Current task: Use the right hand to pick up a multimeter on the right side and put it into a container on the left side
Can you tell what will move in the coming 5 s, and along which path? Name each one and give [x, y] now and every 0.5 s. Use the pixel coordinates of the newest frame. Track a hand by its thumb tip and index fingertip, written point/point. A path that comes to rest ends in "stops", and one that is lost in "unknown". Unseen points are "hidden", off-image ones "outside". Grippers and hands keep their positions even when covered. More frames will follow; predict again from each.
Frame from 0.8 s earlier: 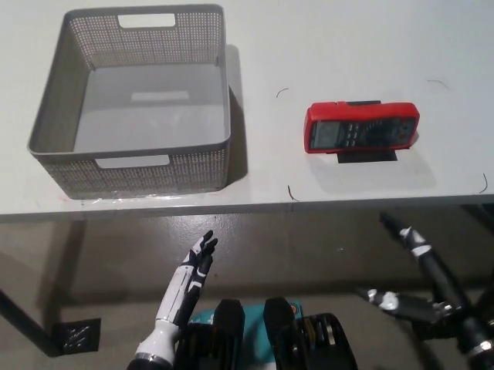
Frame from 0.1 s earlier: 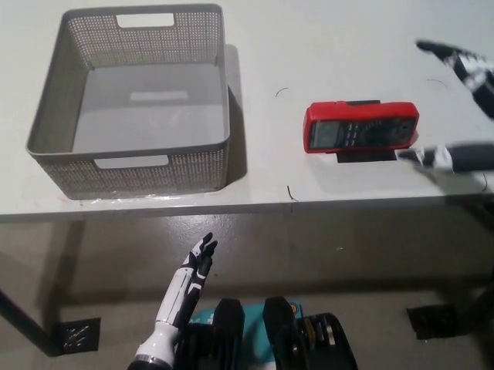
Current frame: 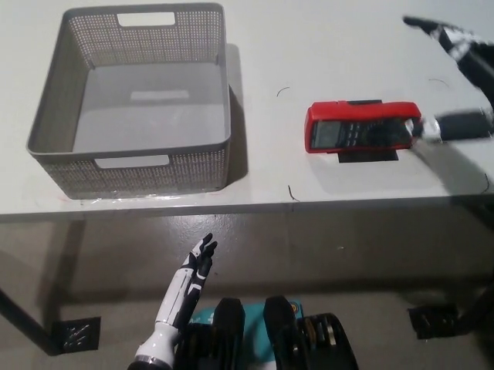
red multimeter: [362, 126] [362, 126] [362, 126] [362, 127] [362, 131] [365, 132] [371, 124] [368, 110] [311, 87] [248, 35] [191, 8]
left robot hand: [209, 258]/[211, 234] [209, 260]/[211, 234] [212, 260]/[213, 233] [214, 263]/[215, 236] [214, 271]/[216, 243] [213, 276]/[214, 248] [212, 280]/[213, 252] [211, 284]/[211, 257] [211, 289]/[211, 261] [213, 290]/[213, 261] [218, 291]/[219, 260]
right robot hand: [384, 129]/[404, 19] [340, 81]/[345, 5] [348, 106]/[348, 42] [358, 138]/[355, 81] [371, 163]/[362, 108] [370, 160]/[365, 109] [355, 147]/[373, 109] [347, 118]/[362, 107] [296, 83]/[304, 84] outside outside

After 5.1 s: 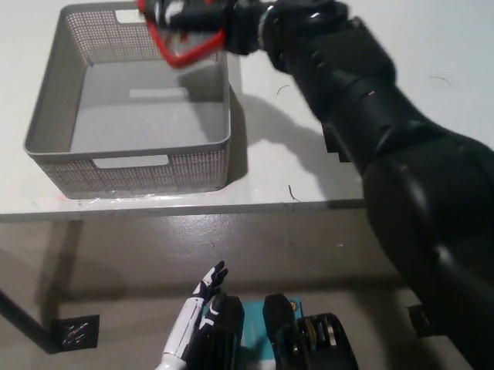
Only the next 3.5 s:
red multimeter: [178, 15] [184, 37] [140, 99] [128, 113] stops
left robot hand: [222, 293]/[223, 261] [229, 288]/[231, 254] [237, 288]/[240, 254] [242, 290]/[245, 255] [241, 293]/[244, 259] [239, 297]/[242, 265] [235, 301]/[238, 271] [221, 294]/[224, 264]
right robot hand: [144, 12]/[171, 2] [167, 61]/[191, 13] [180, 36]/[218, 3] outside [289, 23]/[272, 0] [364, 178]/[365, 163] [379, 301]/[380, 240] [356, 315]/[351, 280]

